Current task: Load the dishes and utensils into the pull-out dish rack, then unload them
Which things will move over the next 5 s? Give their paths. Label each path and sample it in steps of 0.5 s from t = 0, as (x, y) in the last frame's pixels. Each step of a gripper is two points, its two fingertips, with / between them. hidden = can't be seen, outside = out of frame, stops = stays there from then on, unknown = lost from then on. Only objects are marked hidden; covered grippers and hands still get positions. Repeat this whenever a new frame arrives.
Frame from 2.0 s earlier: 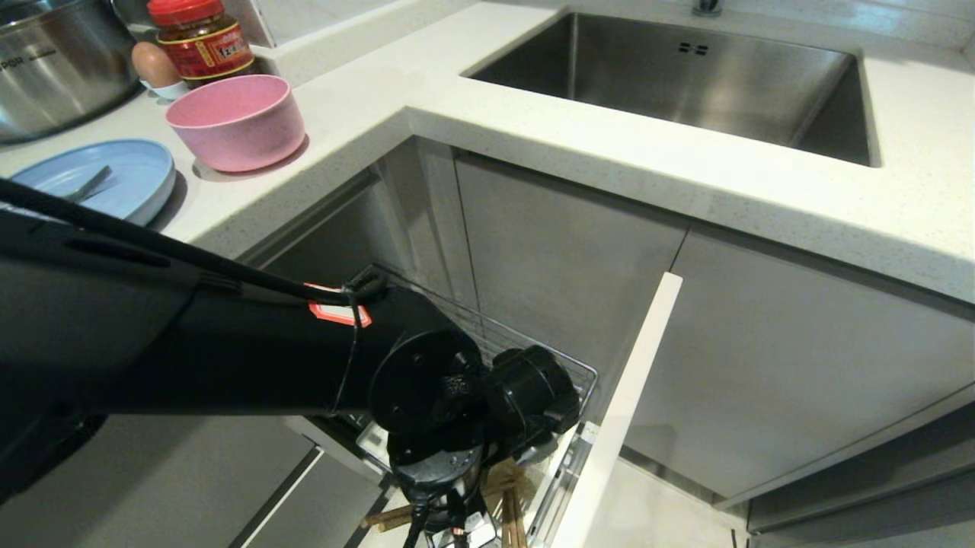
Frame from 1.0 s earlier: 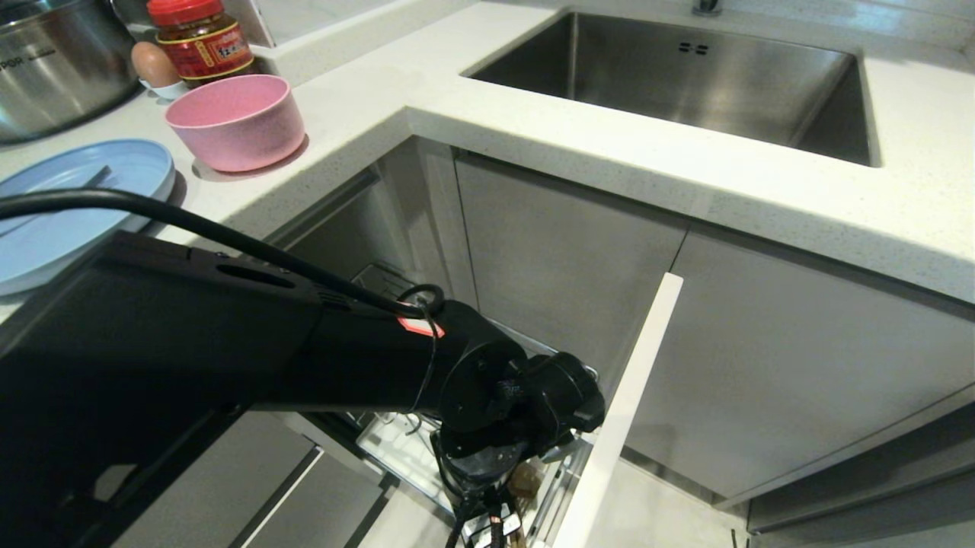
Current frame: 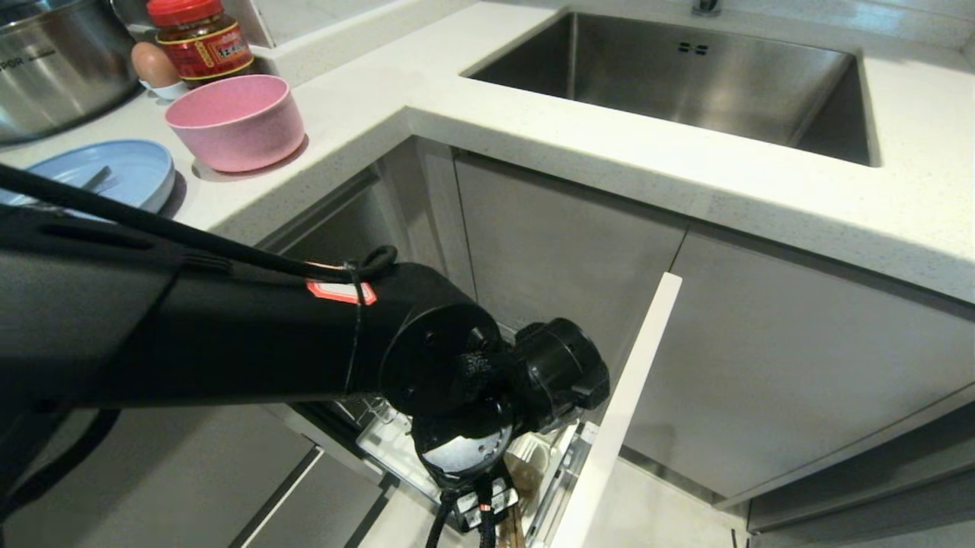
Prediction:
robot's left gripper: (448, 423)/(480, 510) (426, 386)/(458, 436) (415, 322)/(417, 323) (249, 110)/(251, 110) outside outside outside outside outside outside outside

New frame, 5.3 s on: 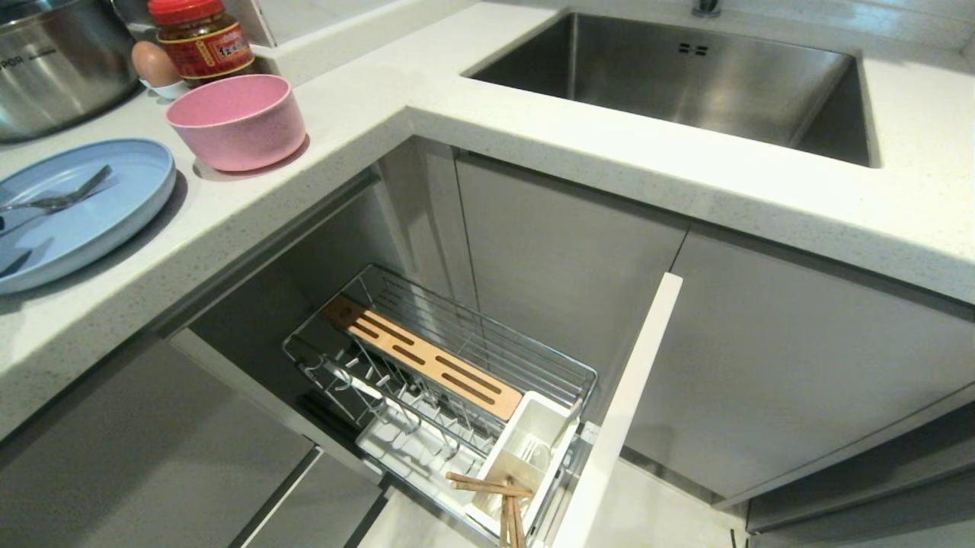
metal fork: (24, 204) (24, 207) (23, 210) (23, 210) (23, 210) (21, 212) (21, 212) (20, 215) hidden hidden (70, 59)
robot's left gripper: outside outside/(11, 234) outside/(24, 240) outside/(20, 247) outside/(22, 242) outside/(37, 251) outside/(18, 248) outside outside outside (69, 84)/(68, 79)

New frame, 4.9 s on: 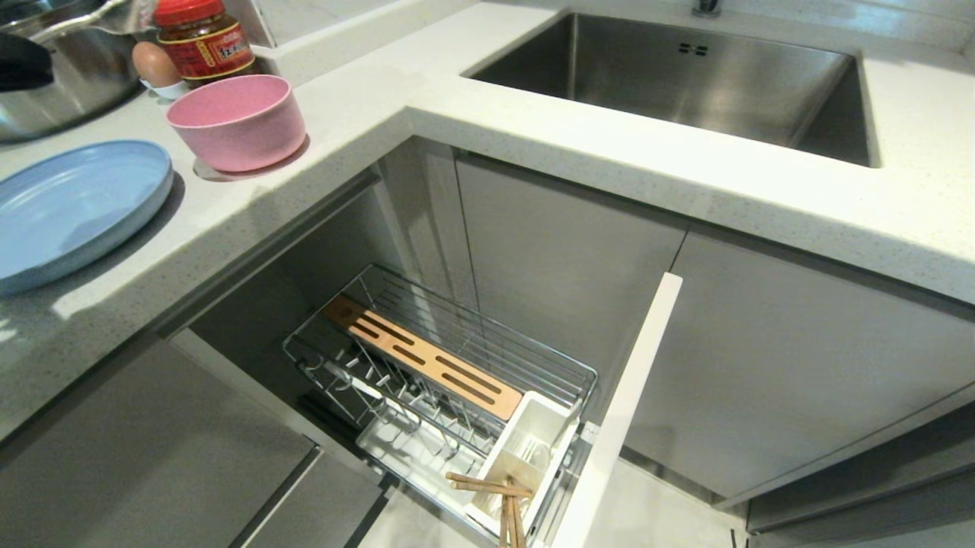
metal fork: (43, 37) (240, 200) (373, 346) (414, 400) (451, 437) (476, 444) (488, 444) (499, 444) (502, 447) (507, 454) (512, 460)
robot's left gripper: (38, 68)/(38, 63) (271, 223)/(272, 221) (404, 344)/(407, 344) (431, 411)/(435, 411) (467, 447)/(472, 447) (488, 455)/(492, 455) (502, 458)/(505, 458) (511, 451)/(515, 451) (514, 449)/(518, 449) (510, 449)/(522, 449) (490, 448)/(544, 447)

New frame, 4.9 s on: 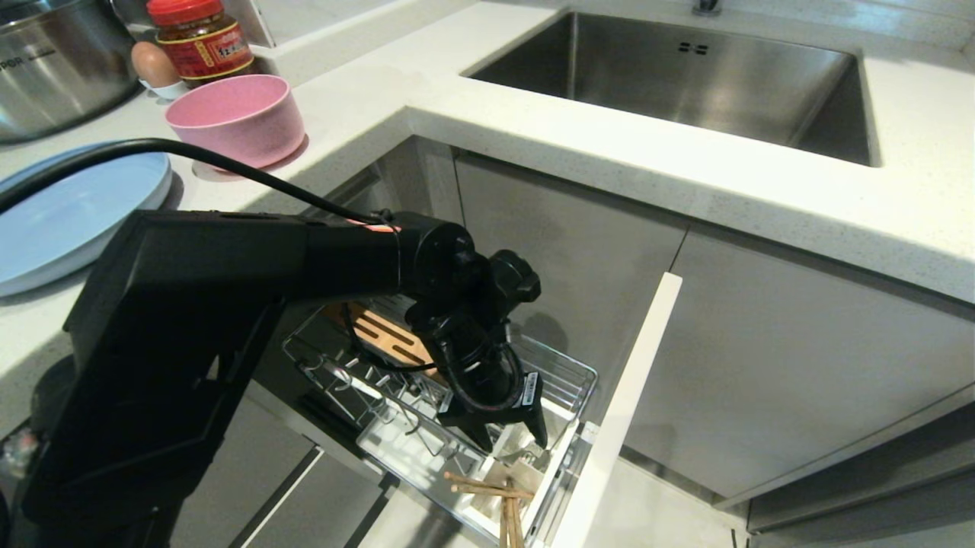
robot's left gripper: (491, 449)/(542, 448) (487, 430)/(530, 427) (485, 387)/(486, 387) (412, 299)/(414, 299) (294, 165)/(295, 164) (161, 74)/(163, 73) (182, 100)/(184, 100) (189, 102)/(242, 100) (221, 109)/(298, 113) (232, 97)/(317, 100) (248, 111)/(332, 116)

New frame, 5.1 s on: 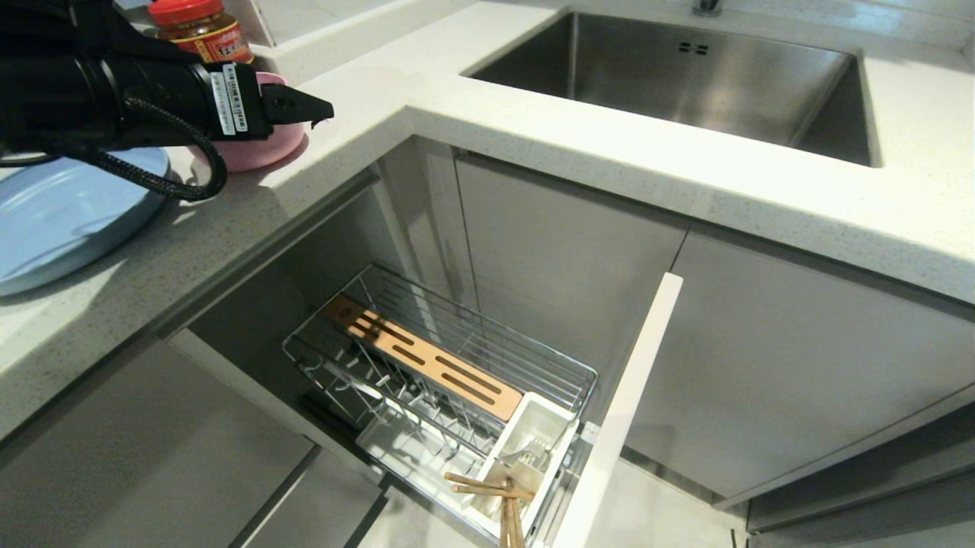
pink bowl: (239, 122) (244, 125) (241, 121) (219, 112) (116, 39) (115, 32) (294, 139) (379, 201) (416, 238) (453, 275) (464, 290)
robot's left gripper: (250, 113)/(334, 117) (270, 120)/(330, 123) (300, 121)/(302, 121) (276, 113)/(278, 113) outside outside (317, 47)/(318, 43) (454, 143)/(455, 140) (492, 225)/(494, 223) (462, 231)/(462, 230) (461, 257)/(462, 255)

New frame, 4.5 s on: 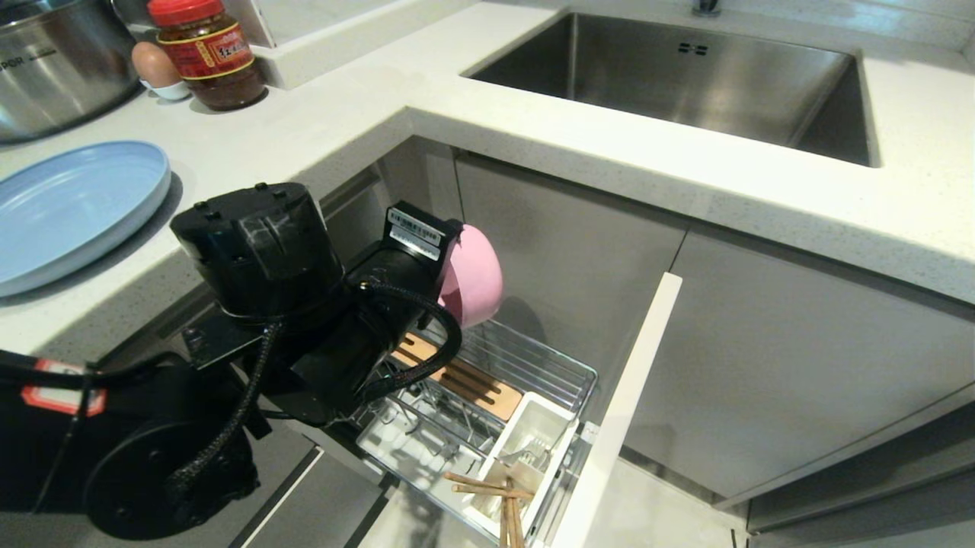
pink bowl: (456, 277) (465, 291) (474, 304) (482, 316) (486, 322) (490, 327) (492, 332) (492, 337) stops
robot's left gripper: (460, 231)/(461, 229) (462, 259)/(462, 257) (477, 288)/(477, 287) (486, 283)/(486, 281) (488, 289)/(489, 288) (489, 297)/(489, 296) (492, 304)/(492, 303) (494, 306)/(494, 304) (494, 307)/(494, 306) (489, 317)/(496, 287) (477, 344)/(493, 296)

